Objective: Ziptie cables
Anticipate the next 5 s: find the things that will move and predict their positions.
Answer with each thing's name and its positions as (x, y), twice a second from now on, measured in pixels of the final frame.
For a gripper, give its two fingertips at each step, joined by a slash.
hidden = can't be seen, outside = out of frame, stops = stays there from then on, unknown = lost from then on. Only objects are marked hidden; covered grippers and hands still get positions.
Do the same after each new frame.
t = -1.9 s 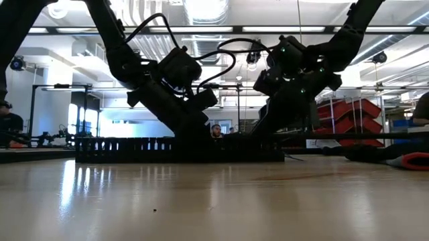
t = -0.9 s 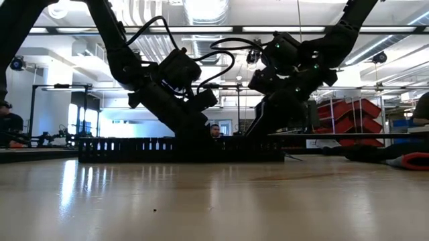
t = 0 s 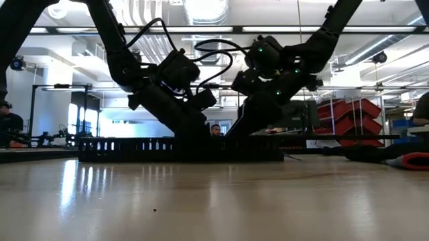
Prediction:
black slotted cable duct: (181, 149) (186, 150) (190, 150) (189, 149) (190, 149) (191, 149) (193, 149) (195, 145) (197, 139) (201, 145) (203, 149)
long black duct cover: (303, 137) (303, 137) (302, 137) (300, 137) (298, 136) (295, 136) (293, 136) (290, 136) (286, 135) (291, 136) (294, 137)
cable bundle with pale connector: (190, 155) (189, 156) (187, 157) (186, 157) (186, 157) (188, 156) (191, 156) (192, 151) (194, 145) (197, 152) (200, 156)
left gripper: (215, 157)/(212, 153) (184, 155)/(186, 150) (162, 154)/(168, 149) (177, 156)/(181, 150) (184, 156)/(188, 150) (188, 156)/(190, 150) (191, 155)/(193, 150) (191, 151)/(193, 146) (191, 146)/(192, 141) (161, 137)/(163, 133) (137, 144)/(143, 139)
right gripper: (222, 141)/(225, 139) (226, 141)/(230, 139) (229, 141)/(234, 138) (227, 141)/(231, 138) (225, 140)/(229, 138) (223, 140)/(227, 138) (221, 140)/(225, 137) (218, 137)/(222, 134) (214, 133)/(219, 131) (218, 138)/(222, 136) (221, 141)/(225, 139)

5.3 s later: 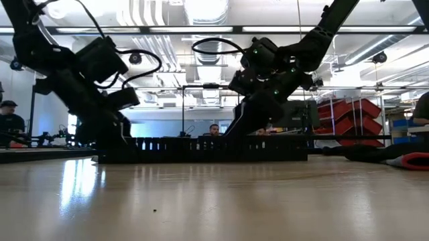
long black duct cover: (294, 137) (289, 137) (287, 137) (285, 137) (283, 137) (281, 137) (287, 137) (291, 137) (292, 137) (290, 137) (289, 137)
left gripper: (127, 161)/(139, 154) (141, 161)/(144, 155) (142, 161)/(145, 155) (143, 161)/(145, 155) (143, 161)/(145, 155) (143, 161)/(145, 155) (144, 161)/(146, 155) (144, 161)/(146, 155) (146, 161)/(148, 155) (148, 161)/(150, 155) (151, 161)/(153, 155)

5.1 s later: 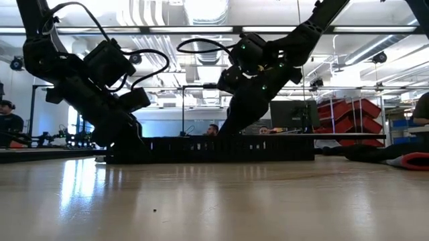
black slotted cable duct: (210, 149) (215, 149) (220, 149) (223, 149) (227, 149) (230, 149) (231, 149) (232, 149) (235, 149) (236, 149) (238, 149)
long black duct cover: (288, 137) (289, 136) (291, 136) (296, 136) (301, 136) (303, 136) (299, 136) (296, 135) (300, 137) (303, 136) (305, 136)
cable bundle with pale connector: (205, 156) (210, 156) (214, 156) (218, 156) (221, 156) (224, 156) (225, 156) (227, 155) (228, 156) (230, 156) (233, 156)
left gripper: (151, 161)/(153, 155) (157, 161)/(159, 155) (162, 161)/(164, 155) (165, 161)/(167, 155) (168, 161)/(170, 155) (171, 161)/(173, 155) (173, 161)/(175, 155) (175, 161)/(176, 155) (176, 161)/(177, 155) (179, 160)/(180, 154) (182, 160)/(183, 154)
right gripper: (214, 141)/(218, 138) (215, 140)/(219, 137) (216, 139)/(220, 137) (219, 140)/(223, 137) (223, 140)/(227, 137) (226, 140)/(230, 137) (226, 140)/(230, 137) (225, 139)/(229, 137) (221, 140)/(225, 137) (223, 140)/(227, 137) (225, 140)/(229, 137)

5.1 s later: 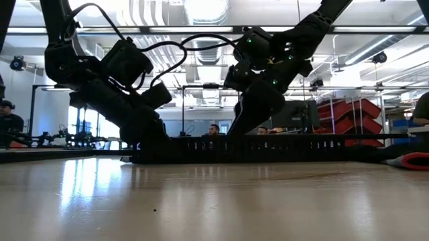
black slotted cable duct: (239, 149) (239, 149) (240, 149) (240, 149) (240, 148) (248, 148) (260, 149) (261, 149) (259, 149) stops
long black duct cover: (306, 136) (303, 136) (304, 136) (306, 136) (304, 137) (303, 136) (303, 136) (302, 136) (300, 136) (296, 135) (293, 135)
cable bundle with pale connector: (233, 156) (234, 156) (234, 156) (235, 156) (235, 155) (242, 155) (254, 156) stops
red-handled scissors: (408, 161) (408, 161) (408, 161) (408, 161) (408, 161) (411, 160) (417, 160) stops
black zip tie bundle: (387, 153) (387, 153) (388, 153) (389, 153) (389, 153) (392, 154) (398, 154) stops
left gripper: (182, 160)/(184, 154) (183, 160)/(184, 154) (183, 159)/(185, 153) (184, 159)/(186, 153) (185, 157)/(186, 151) (191, 156)/(192, 150) (201, 157)/(202, 151) (187, 158)/(190, 152) (168, 161)/(173, 155) (170, 161)/(173, 155) (172, 161)/(173, 156)
right gripper: (225, 140)/(229, 137) (226, 140)/(230, 137) (226, 140)/(230, 137) (225, 140)/(229, 137) (225, 140)/(229, 137) (223, 139)/(227, 137) (219, 140)/(223, 137) (218, 140)/(222, 137) stops

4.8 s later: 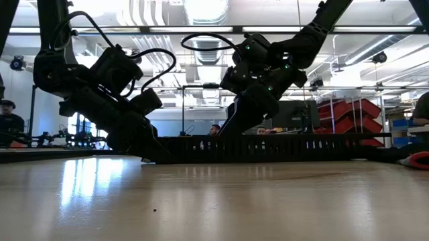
black slotted cable duct: (256, 148) (257, 148) (259, 149) (263, 149) (267, 149) (267, 149) (267, 149) (268, 149) (269, 149) (272, 146) (274, 143)
long black duct cover: (293, 135) (293, 135) (296, 136) (300, 136) (306, 136) (306, 136) (305, 135) (304, 135) (304, 136) (302, 134) (298, 130)
cable bundle with pale connector: (251, 155) (252, 155) (253, 156) (257, 156) (261, 156) (261, 156) (261, 156) (262, 156) (263, 156) (266, 154) (269, 151)
black zip tie bundle: (400, 154) (400, 154) (400, 154) (403, 155) (407, 155) stops
left gripper: (172, 161)/(173, 156) (172, 161)/(174, 156) (174, 161)/(175, 156) (178, 161)/(179, 156) (182, 161)/(183, 156) (182, 161)/(183, 156) (182, 161)/(183, 156) (182, 161)/(183, 156) (183, 161)/(184, 156) (187, 161)/(188, 156) (192, 160)/(193, 155)
right gripper: (215, 139)/(219, 137) (216, 139)/(220, 137) (218, 140)/(222, 137) (221, 140)/(225, 137) (227, 143)/(222, 137) (221, 125)/(215, 120) (214, 135)/(215, 132) (213, 137)/(215, 134) (209, 138)/(212, 136) (205, 138)/(209, 136) (203, 137)/(207, 134)

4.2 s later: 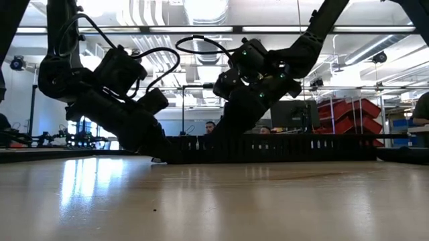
black slotted cable duct: (270, 149) (273, 145) (275, 141) (277, 139) (281, 144) (284, 148) stops
long black duct cover: (305, 136) (300, 132) (296, 128) (293, 126) (294, 131) (295, 135) (291, 136) (287, 137) (283, 137) stops
cable bundle with pale connector: (264, 156) (267, 153) (270, 149) (273, 147) (275, 151) (278, 155) (277, 156) stops
left gripper: (184, 161)/(185, 156) (189, 161)/(190, 155) (194, 160)/(195, 155) (198, 159)/(198, 154) (198, 160)/(199, 154) (198, 160)/(199, 155) (197, 160)/(198, 155) (196, 160)/(198, 155) (188, 159)/(194, 152) (151, 139)/(159, 137) (136, 109)/(141, 105)
right gripper: (206, 139)/(210, 137) (204, 138)/(208, 135) (202, 136)/(206, 134) (202, 135)/(205, 133) (205, 137)/(208, 134) (208, 138)/(212, 135) (207, 138)/(211, 136) (206, 139)/(210, 136) (204, 136)/(207, 134) (237, 86)/(237, 84) (277, 78)/(278, 75)

